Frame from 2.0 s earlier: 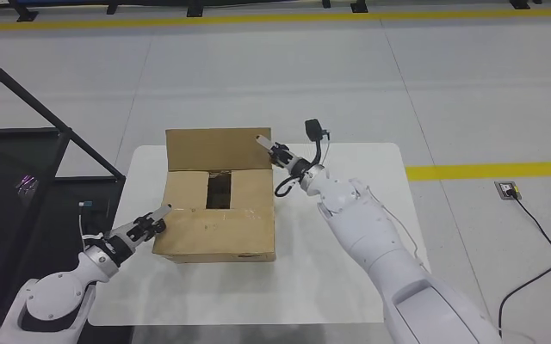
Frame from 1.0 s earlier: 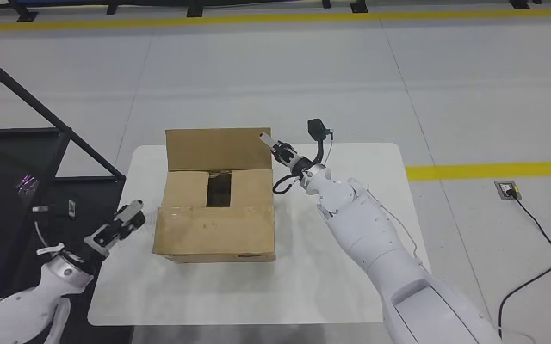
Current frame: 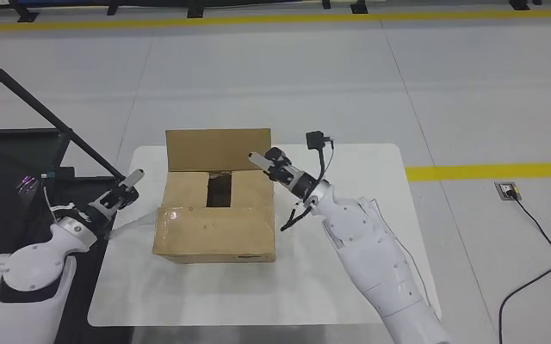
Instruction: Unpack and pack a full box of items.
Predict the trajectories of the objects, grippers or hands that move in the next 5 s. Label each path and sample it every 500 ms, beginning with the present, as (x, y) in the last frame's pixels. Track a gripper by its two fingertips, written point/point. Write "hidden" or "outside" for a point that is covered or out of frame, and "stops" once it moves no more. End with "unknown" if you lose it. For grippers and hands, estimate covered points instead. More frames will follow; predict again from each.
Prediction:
brown cardboard box: (218, 199) (218, 199) (231, 201) (241, 203) (241, 203) (240, 206) (239, 214) (239, 221) stops
clear packing tape strip: (134, 225) (134, 225) (145, 226) (153, 226) stops
robot's left gripper: (130, 187)/(141, 170) (161, 180)/(180, 163) (178, 181)/(195, 166) (166, 175)/(176, 161) (170, 202)/(173, 202) (180, 218)/(188, 223) (186, 221)/(198, 227) (192, 224)/(209, 233) (195, 216)/(214, 225) (156, 201)/(165, 199) (153, 205)/(155, 195)
robot's right gripper: (250, 156)/(268, 154) (260, 159)/(276, 155) (271, 154)/(285, 153) (275, 144)/(290, 148) (285, 135)/(305, 148) (277, 136)/(290, 150) (283, 140)/(283, 149) (287, 166)/(283, 176) (268, 175)/(274, 198) (268, 184)/(278, 207) (267, 185)/(279, 208)

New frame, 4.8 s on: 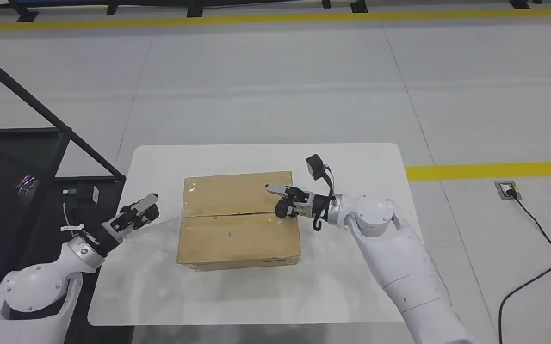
clear packing tape strip: (152, 228) (152, 228) (151, 227) (138, 219) (133, 202) (164, 189) (196, 186) (228, 199) stops
robot's left gripper: (153, 205)/(155, 195) (152, 214)/(151, 199) (164, 250)/(147, 226) (173, 221)/(155, 193) (151, 210)/(131, 192) (161, 205)/(149, 193) (175, 205)/(173, 196) (174, 202)/(167, 189) (173, 205)/(165, 193) (172, 207)/(161, 196) (171, 208)/(160, 196)
robot's right gripper: (267, 185)/(279, 208) (267, 185)/(279, 208) (267, 185)/(279, 208) (267, 185)/(279, 208) (267, 185)/(279, 208) (267, 185)/(279, 208) (267, 183)/(278, 206) (270, 175)/(279, 198) (271, 164)/(283, 191) (271, 159)/(281, 189) (266, 167)/(272, 183)

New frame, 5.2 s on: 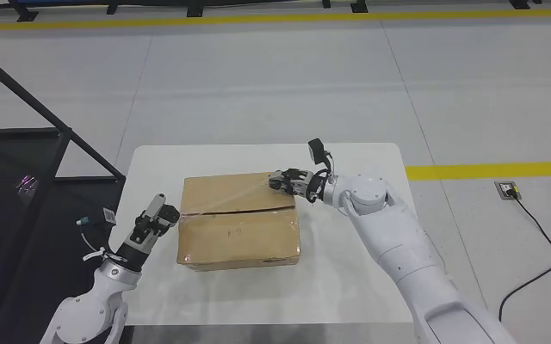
clear packing tape strip: (230, 198) (228, 201) (230, 204) (234, 206) (236, 208) (239, 211) stops
robot's left gripper: (171, 208)/(160, 196) (166, 211)/(139, 195) (177, 212)/(155, 195) (185, 209)/(168, 190) (191, 207)/(178, 186) (195, 208)/(187, 186) stops
robot's right gripper: (267, 173)/(269, 178) (263, 181)/(263, 181) (272, 187)/(272, 187) (278, 189)/(278, 190) (282, 195)/(282, 195) (281, 192)/(287, 204) (287, 185)/(301, 210) (295, 180)/(309, 206) (299, 166)/(305, 185) (270, 190)/(271, 191) (275, 202)/(276, 202)

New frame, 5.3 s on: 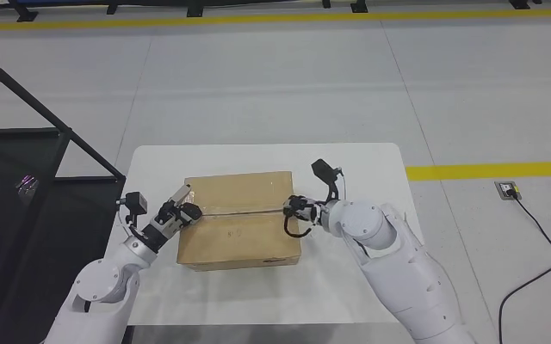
brown cardboard box: (239, 221) (239, 221) (239, 221) (248, 222) (252, 223) stops
clear packing tape strip: (240, 212) (240, 212) (240, 212) (248, 212) (252, 212) stops
robot's left gripper: (196, 208)/(187, 185) (187, 208)/(174, 186) (166, 214)/(152, 189) (185, 217)/(174, 194) (190, 219)/(179, 197) (175, 220)/(159, 197) (170, 221)/(152, 198) (171, 220)/(154, 197) (172, 219)/(155, 196) (174, 219)/(157, 196) (176, 218)/(160, 195)
robot's right gripper: (283, 203)/(283, 203) (268, 202)/(269, 203) (245, 202)/(245, 202) (222, 206)/(223, 206) (204, 215)/(205, 215) (194, 212)/(194, 212) (199, 215)/(199, 215) (217, 210)/(217, 210) (221, 212)/(221, 212) (247, 209)/(247, 209) (274, 201)/(275, 201)

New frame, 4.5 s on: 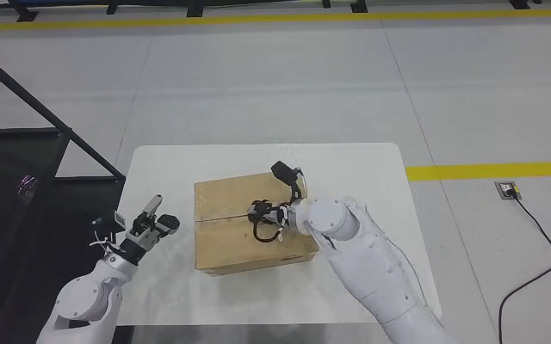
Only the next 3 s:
robot's left gripper: (174, 219)/(157, 196) (176, 218)/(160, 195) (176, 219)/(160, 196) (177, 220)/(161, 197) (179, 220)/(164, 197) (160, 216)/(137, 194) (148, 217)/(122, 196)
robot's right gripper: (247, 209)/(247, 209) (274, 201)/(275, 201) (297, 195)/(297, 195) (312, 192)/(312, 192) (301, 202)/(302, 202) (320, 186)/(320, 186) (325, 171)/(329, 194)

